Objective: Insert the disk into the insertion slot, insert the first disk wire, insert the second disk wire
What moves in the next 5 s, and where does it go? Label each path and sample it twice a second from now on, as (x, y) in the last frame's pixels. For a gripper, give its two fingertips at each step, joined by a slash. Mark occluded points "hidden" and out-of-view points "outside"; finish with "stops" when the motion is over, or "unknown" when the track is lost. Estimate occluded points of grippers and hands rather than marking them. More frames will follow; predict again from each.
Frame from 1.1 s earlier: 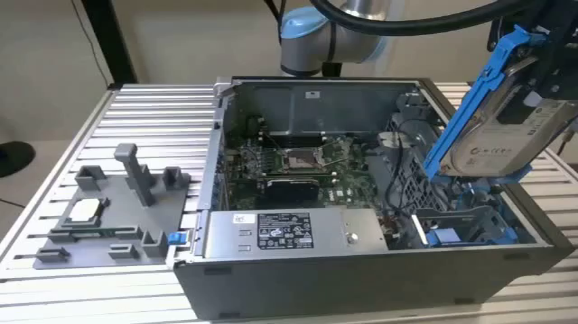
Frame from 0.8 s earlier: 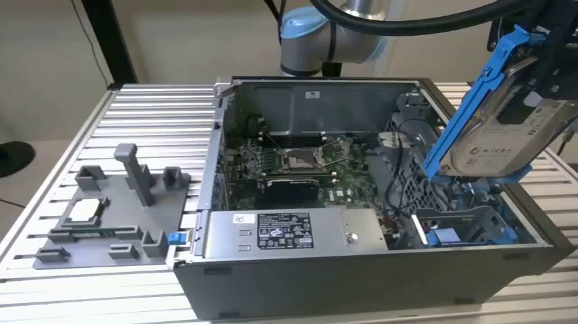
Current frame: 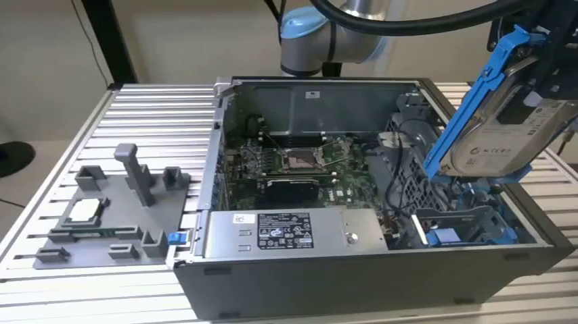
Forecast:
hard disk in blue caddy: (512, 118) (513, 122) (515, 126) (516, 131) (517, 135) (515, 139) (512, 143) (510, 146) (508, 147) stops
gripper: (501, 114)/(501, 114) (505, 118)/(505, 118) (510, 122)/(510, 122) (509, 123)/(509, 123) (507, 128)/(507, 128) (502, 138)/(502, 138) (502, 138)/(502, 138) (500, 140)/(500, 140) stops

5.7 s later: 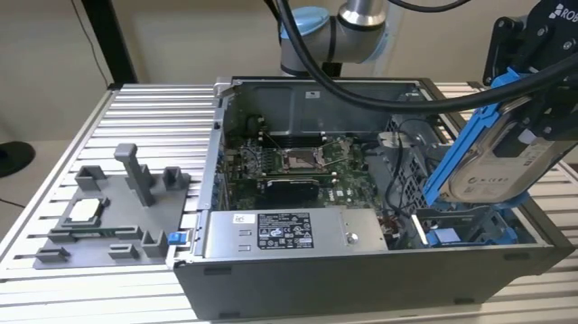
hard disk in blue caddy: (504, 152) (503, 154) (499, 160) (500, 164) (501, 168) (500, 170) (499, 171) (498, 172) (496, 175) (493, 178) (489, 182)
gripper: (497, 145)/(497, 145) (496, 147)/(496, 147) (493, 153)/(493, 153) (494, 157)/(494, 157) (494, 160)/(494, 160) (493, 163)/(493, 163) (493, 163)/(493, 163) (492, 164)/(492, 164) (490, 167)/(490, 167) (488, 174)/(488, 174) (481, 176)/(481, 176)

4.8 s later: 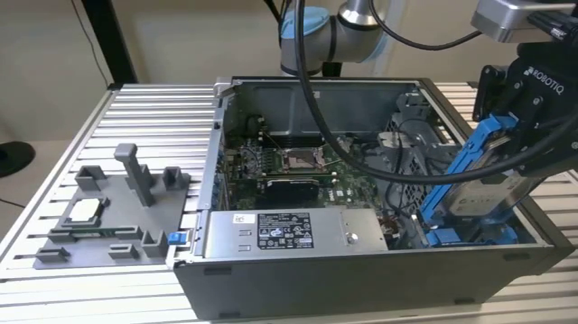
hard disk in blue caddy: (490, 180) (486, 185) (483, 189) (481, 192) (478, 195) (476, 198) (474, 201) (472, 203) (472, 203) (457, 228) (447, 243)
gripper: (484, 172)/(484, 172) (479, 178)/(479, 178) (476, 181)/(476, 181) (473, 185)/(473, 185) (470, 189)/(470, 189) (468, 192)/(468, 192) (466, 196)/(466, 196) (465, 197)/(465, 197) (465, 197)/(465, 197) (453, 165)/(491, 219) (455, 161)/(494, 215)

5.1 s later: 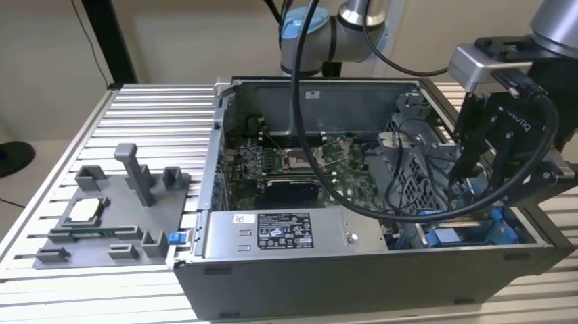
gripper: (456, 160)/(495, 215) (458, 156)/(499, 210) (458, 155)/(498, 209) (458, 153)/(498, 206) (462, 147)/(503, 200) (465, 142)/(507, 195) (466, 143)/(508, 196) (468, 146)/(510, 198) (466, 143)/(505, 195) (464, 144)/(501, 196) (462, 142)/(498, 195)

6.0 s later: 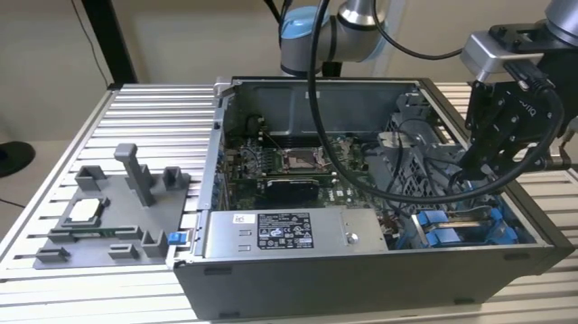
gripper: (460, 139)/(494, 192) (462, 138)/(496, 192) (464, 139)/(498, 192) (464, 139)/(498, 193) (474, 170)/(474, 170) (474, 170)/(474, 170) (474, 170)/(474, 170) (474, 170)/(474, 170) (477, 173)/(477, 173) (481, 179)/(481, 179) (484, 186)/(484, 186)

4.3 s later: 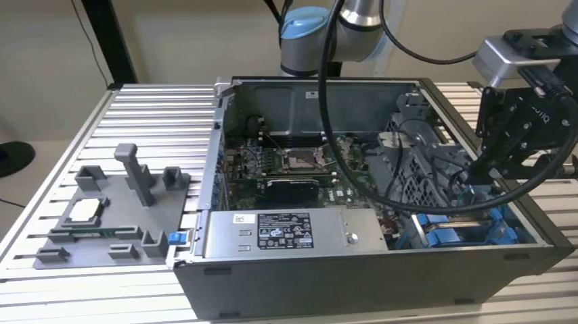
gripper: (479, 177)/(479, 177) (483, 183)/(483, 183) (485, 189)/(485, 189) (484, 194)/(484, 194) (484, 199)/(484, 199) stops

